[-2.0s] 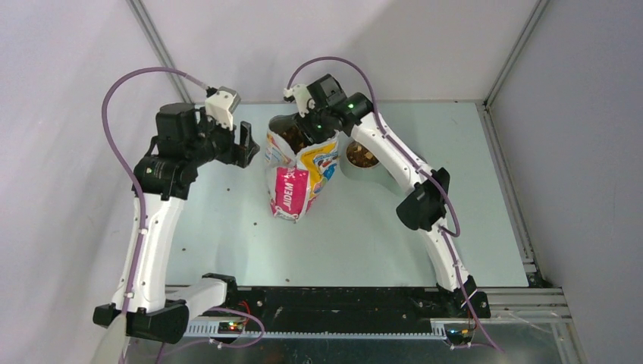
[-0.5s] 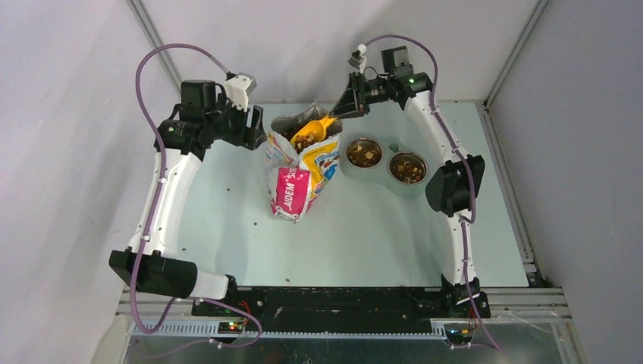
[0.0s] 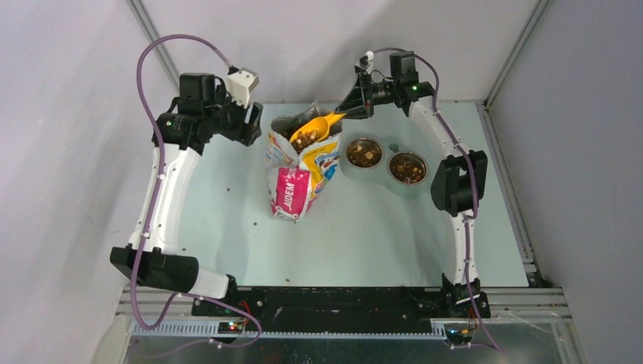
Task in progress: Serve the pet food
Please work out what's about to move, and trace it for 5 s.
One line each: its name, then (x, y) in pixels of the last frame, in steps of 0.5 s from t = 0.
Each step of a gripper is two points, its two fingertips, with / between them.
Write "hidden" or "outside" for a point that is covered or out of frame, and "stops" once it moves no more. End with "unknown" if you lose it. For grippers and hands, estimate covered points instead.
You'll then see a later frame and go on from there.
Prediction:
yellow plastic scoop: (318, 127) (331, 122) (349, 114) (376, 114) (402, 127) (423, 144) (432, 156) (432, 167) (421, 164) (427, 161) (423, 157)
robot's left gripper: (240, 121)/(261, 132) (245, 129)/(264, 146) (249, 130)/(267, 147) (252, 125)/(270, 142) (260, 119)/(278, 136) (263, 117)/(281, 134) (264, 113)/(283, 131) stops
robot's right gripper: (335, 113)/(336, 116) (353, 107)/(353, 111) (368, 97)/(368, 101) (395, 102)/(394, 106) (423, 121)/(422, 125) (444, 139)/(443, 144) (452, 151)/(452, 155) (450, 157)/(452, 160) (429, 152)/(433, 153) (432, 150)/(437, 149) (427, 143)/(432, 142)

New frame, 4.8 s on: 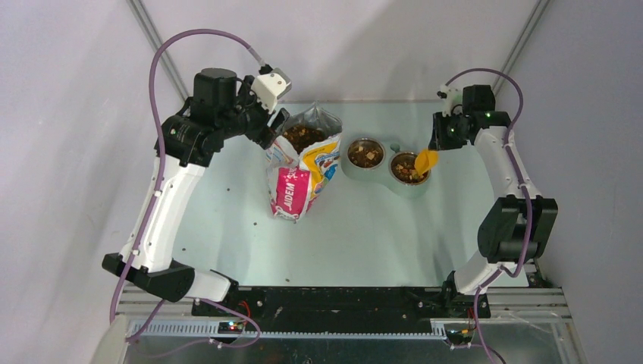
yellow plastic scoop: (427, 159) (415, 152) (424, 150) (388, 179) (379, 212) (390, 219) (403, 215) stops
robot's left gripper: (265, 110)/(284, 129) (265, 110)/(284, 129) (267, 111)/(285, 131) (278, 106)/(298, 121) (276, 94)/(298, 109) (273, 107)/(296, 121) (275, 111)/(297, 124) (275, 111)/(297, 125) (258, 110)/(282, 117) (272, 159)/(290, 174) (296, 159)/(311, 168)
robot's right gripper: (430, 147)/(435, 147) (418, 141)/(423, 140) (429, 139)/(434, 138) (400, 167)/(403, 165) (385, 199)/(388, 198) (407, 202)/(415, 205) (420, 202)/(440, 208) (432, 179)/(455, 184) (407, 147)/(426, 150) (388, 157)/(408, 155) (380, 119)/(397, 115)

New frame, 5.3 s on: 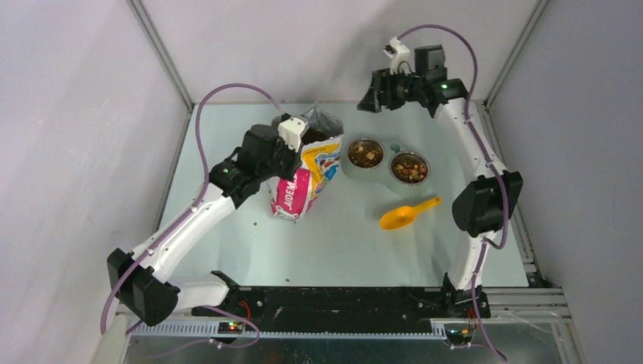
colorful pet food bag: (302, 163) (299, 161) (289, 163) (288, 166) (288, 167) (288, 168) (292, 176) (300, 186) stops
robot's left gripper: (298, 161)/(301, 162) (291, 163)/(291, 163) (258, 160)/(258, 160) (252, 155)/(262, 166) (255, 151)/(266, 164) (260, 157)/(262, 161) (246, 161)/(246, 161) (255, 169)/(255, 169) (259, 171)/(259, 171) (271, 159)/(275, 172) (268, 168)/(268, 168)
robot's right gripper: (358, 108)/(373, 103) (311, 110)/(319, 106) (319, 124)/(319, 124) (314, 119)/(322, 105) (327, 131)/(328, 117) (313, 139)/(312, 132) (329, 138)/(329, 138) (343, 154)/(343, 154) (335, 169)/(332, 160) (332, 169)/(331, 165) (337, 163)/(337, 163)

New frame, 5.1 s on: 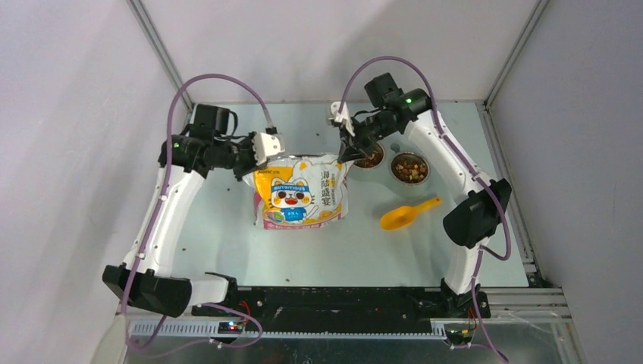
robot's left gripper: (266, 166)/(266, 166) (270, 163)/(270, 163) (270, 163)/(270, 163) (268, 163)/(268, 163) (282, 151)/(285, 161) (294, 160)/(294, 160) (294, 161)/(294, 161) (295, 161)/(295, 161) (302, 152)/(304, 156) stops
robot's right gripper: (339, 161)/(339, 161) (343, 158)/(343, 158) (328, 165)/(327, 156) (326, 156)/(326, 156) (326, 152)/(326, 152) (327, 153)/(327, 153) (325, 152)/(325, 145) (313, 154)/(313, 149) stops

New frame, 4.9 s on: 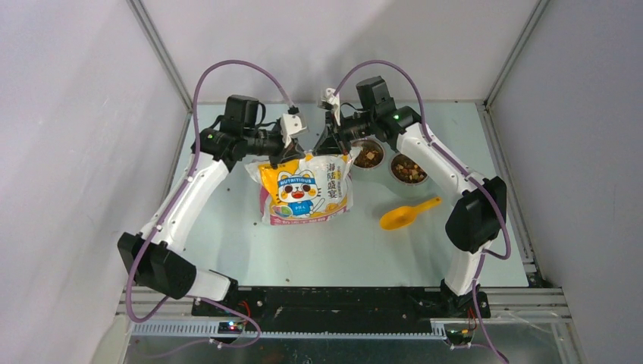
robot's left gripper: (305, 156)/(305, 156) (286, 156)/(286, 156) (261, 162)/(262, 162) (260, 163)/(260, 163) (260, 163)/(260, 163) (261, 161)/(261, 161) (289, 151)/(290, 154) (291, 156)/(291, 156) (283, 157)/(283, 157) stops
robot's right gripper: (313, 152)/(313, 152) (313, 152)/(313, 152) (316, 151)/(316, 151) (310, 160)/(309, 152) (306, 157)/(306, 148) (296, 156)/(296, 156) (296, 157)/(296, 157) (297, 156)/(297, 156) (296, 155)/(296, 155) (293, 155)/(293, 148) (291, 156)/(291, 148)

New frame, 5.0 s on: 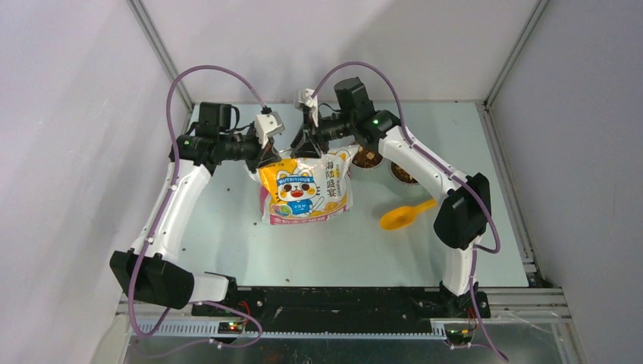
colorful pet food bag: (305, 186) (305, 185) (304, 184) (304, 183) (303, 182) (304, 182) (305, 181) (305, 180) (305, 180) (305, 180) (319, 176)
robot's left gripper: (280, 158)/(280, 158) (280, 157)/(280, 157) (279, 156)/(279, 156) (278, 155)/(278, 155) (277, 155)/(277, 155) (276, 156)/(276, 157) (263, 161)/(263, 161) (256, 163)/(256, 163) (254, 164)/(254, 164) (244, 163)/(244, 163) (218, 161)/(218, 161)
robot's right gripper: (291, 155)/(291, 148) (293, 153)/(293, 152) (300, 151)/(300, 151) (318, 145)/(319, 144) (332, 143)/(332, 142) (342, 143)/(342, 143) (345, 145)/(345, 144) (352, 143)/(352, 143) (352, 143)/(352, 143) (353, 143)/(353, 143) (374, 138)/(374, 135)

